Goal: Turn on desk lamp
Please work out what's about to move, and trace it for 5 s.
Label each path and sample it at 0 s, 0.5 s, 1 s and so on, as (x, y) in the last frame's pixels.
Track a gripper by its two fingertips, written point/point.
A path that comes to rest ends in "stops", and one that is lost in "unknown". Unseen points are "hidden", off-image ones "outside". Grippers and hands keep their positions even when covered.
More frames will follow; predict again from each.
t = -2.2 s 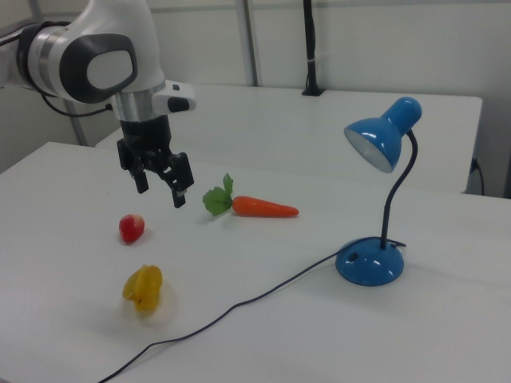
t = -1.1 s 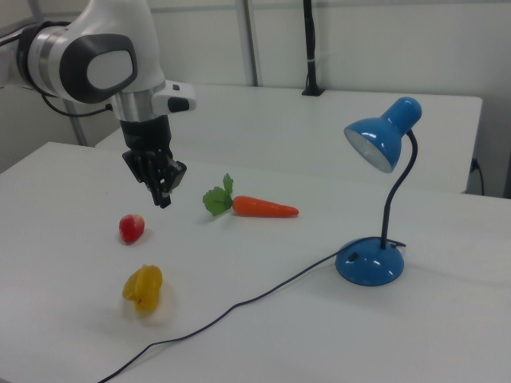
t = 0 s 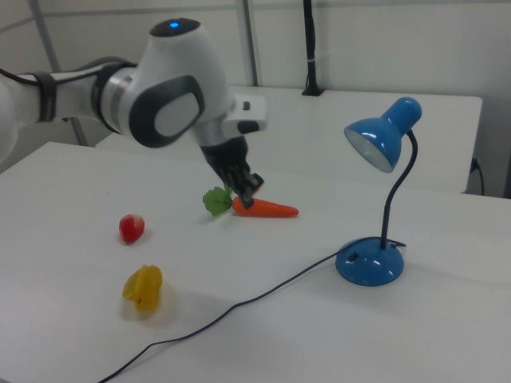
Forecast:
gripper: (257, 205)/(257, 205) (313, 218)/(313, 218) (343, 227)/(342, 226) (355, 234)/(354, 233) (361, 241)/(361, 241) (365, 248)/(365, 248) (362, 254)/(362, 253) (362, 255)/(362, 254) (363, 252)/(363, 252) stops

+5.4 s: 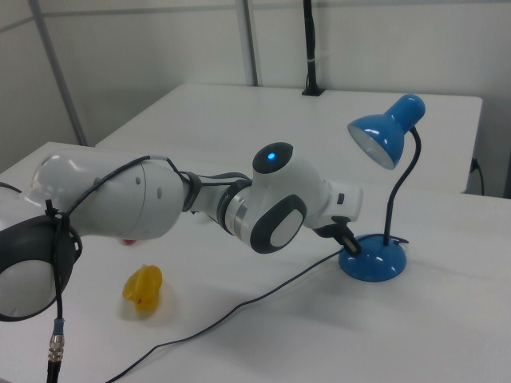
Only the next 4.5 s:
gripper: (365, 248)/(365, 248) (366, 248)/(365, 248) (368, 245)/(368, 245) (368, 245)/(368, 244) (369, 246)/(369, 246) (370, 245)/(370, 244) (350, 221)/(350, 221) (272, 213)/(271, 212) (212, 219)/(192, 209) (174, 206)/(141, 195)

